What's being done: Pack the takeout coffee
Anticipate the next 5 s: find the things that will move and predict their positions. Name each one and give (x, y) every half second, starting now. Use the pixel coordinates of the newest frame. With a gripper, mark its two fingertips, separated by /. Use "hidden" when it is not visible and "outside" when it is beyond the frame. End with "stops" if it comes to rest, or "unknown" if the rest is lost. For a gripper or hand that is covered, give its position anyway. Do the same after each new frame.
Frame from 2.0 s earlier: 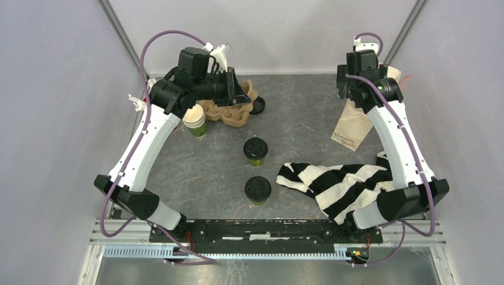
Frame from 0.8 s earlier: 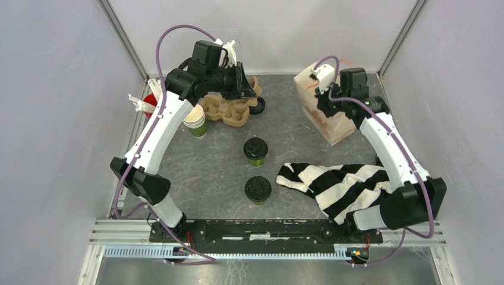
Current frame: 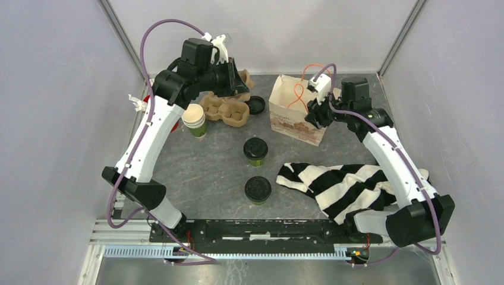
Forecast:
brown pulp cup carrier: (234, 85) (239, 81) (238, 80) (238, 80) (239, 80) (264, 69) (257, 81) (256, 87) (260, 84) (264, 83) (344, 39)
robot's left gripper: (246, 90)/(248, 90) (251, 85)/(253, 85) (250, 85)/(252, 85) (249, 85)/(251, 85) (248, 85)/(250, 85) (221, 78)/(242, 76) (211, 88)/(227, 80) (227, 84)/(227, 84) (227, 84)/(227, 84) (223, 87)/(233, 80) (236, 88)/(250, 81)
robot's right gripper: (305, 118)/(312, 111) (305, 84)/(325, 80) (250, 73)/(261, 77) (248, 69)/(253, 71) (249, 74)/(249, 74) (277, 66)/(277, 66) (290, 76)/(290, 76) (290, 81)/(290, 81) (288, 88)/(290, 88) (295, 84)/(295, 84) (358, 58)/(358, 58)

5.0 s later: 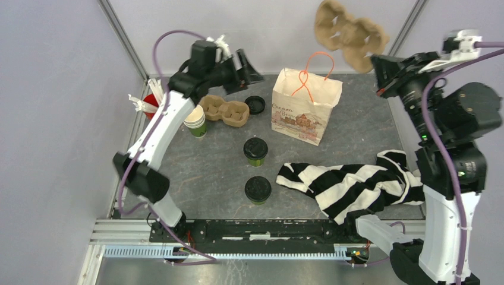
paper bag with orange handles: (303, 108) (303, 108) (303, 108) (303, 108) (305, 110) (304, 114) (307, 116) stops
brown pulp cup carrier: (350, 35) (377, 60) (372, 72) (367, 83) (349, 92) (336, 97) (326, 104) (314, 114) (311, 118) (310, 118) hidden
robot's left gripper: (249, 86)/(263, 79) (264, 81)/(276, 78) (277, 87)/(283, 87) (280, 83)/(280, 83) (282, 91)/(282, 91) (282, 96)/(282, 96) stops
robot's right gripper: (375, 53)/(375, 53) (399, 80)/(399, 80) (397, 92)/(397, 92) (387, 93)/(387, 93) (369, 96)/(369, 96) (356, 97)/(356, 97) (340, 102)/(340, 102) (326, 108)/(326, 108) (321, 112)/(321, 112) (321, 110)/(332, 116) (342, 96)/(366, 99)

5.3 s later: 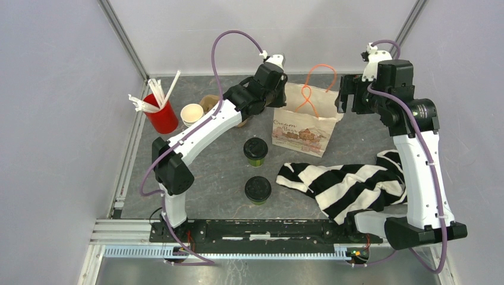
green coffee cup with black lid: (255, 151) (255, 151) (255, 151) (255, 151) (255, 151) (255, 151) (255, 151) (255, 151) (255, 151) (252, 145) (253, 131)
robot's left gripper: (283, 98)/(285, 98) (263, 88)/(285, 88) (196, 85)/(222, 80) (168, 103)/(194, 95) (184, 100)/(211, 95) (189, 98)/(216, 95) (192, 97)/(219, 94) (193, 96)/(220, 94) (194, 95)/(222, 93) (198, 95)/(225, 93) (198, 91)/(226, 88)
robot's right gripper: (337, 102)/(363, 100) (322, 112)/(345, 101) (250, 158)/(266, 140) (245, 155)/(264, 140) (248, 152)/(267, 139) (248, 151)/(266, 139) (247, 152)/(264, 141) (246, 152)/(263, 140) (247, 151)/(263, 140) (247, 148)/(261, 137) (244, 135)/(259, 122)

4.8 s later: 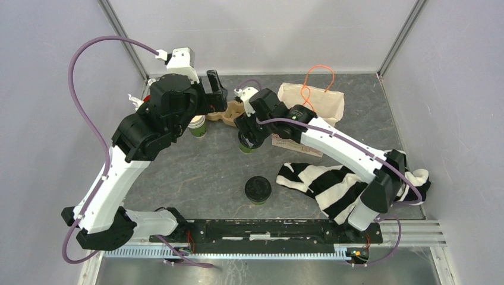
paper bag with orange handles: (306, 118) (306, 118) (306, 118) (305, 118) (305, 118) (292, 119) (271, 127) (259, 133) (258, 130) stops
green coffee cup with black lid: (249, 139) (259, 120) (331, 91) (370, 92) (365, 96) (345, 97) (313, 105) (296, 119) (294, 138) (286, 141) (277, 137)
robot's left gripper: (198, 92)/(225, 90) (205, 85)/(232, 80) (253, 83)/(276, 80) (267, 107)/(285, 106) (275, 104)/(278, 104) (260, 107)/(260, 107) (237, 115)/(237, 115) (232, 112)/(232, 112) stops
robot's right gripper: (245, 139)/(259, 127) (262, 120)/(278, 105) (340, 97)/(366, 86) (370, 101)/(397, 94) (365, 105)/(392, 98) (336, 103)/(362, 94) (305, 111)/(327, 96) (297, 132)/(313, 110) (298, 149)/(311, 126) (285, 149)/(296, 128) (275, 142)/(285, 121)

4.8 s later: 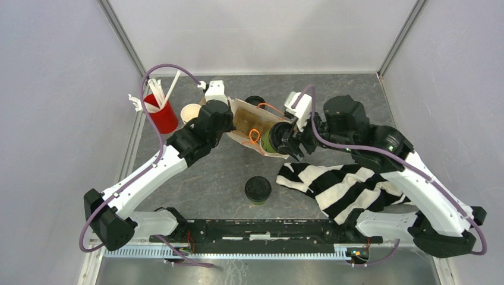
paper bag with orange handles: (258, 129) (256, 130) (254, 141) (251, 141) (250, 143) (250, 144) (252, 146) (253, 145) (253, 145) (251, 143) (251, 140)
robot's left gripper: (230, 114)/(230, 114) (229, 116)/(229, 116) (223, 131)/(223, 131) (219, 139)/(219, 139) (221, 138)/(221, 138) (222, 135)/(222, 135) stops
robot's right gripper: (279, 145)/(291, 125) (270, 143)/(279, 122) (255, 150)/(260, 129) (254, 155)/(258, 134) (256, 157)/(259, 136) (256, 160)/(256, 140) (249, 159)/(252, 140) (252, 156)/(254, 137) (254, 154)/(257, 136) (251, 151)/(254, 133) (255, 150)/(258, 131)

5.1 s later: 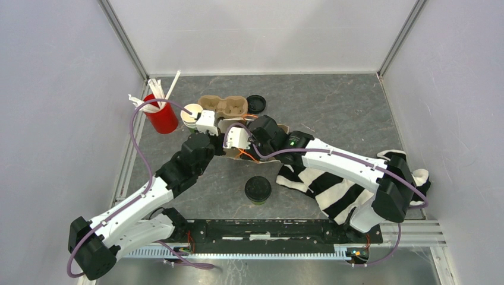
robot's right gripper: (256, 148)/(259, 129) (254, 142)/(256, 123) (254, 143)/(257, 124) (257, 140)/(260, 121) (258, 140)/(261, 122) (257, 137)/(260, 119) (258, 139)/(263, 121) (252, 142)/(256, 124) (248, 146)/(252, 129) (251, 143)/(256, 125) (234, 143)/(238, 125)

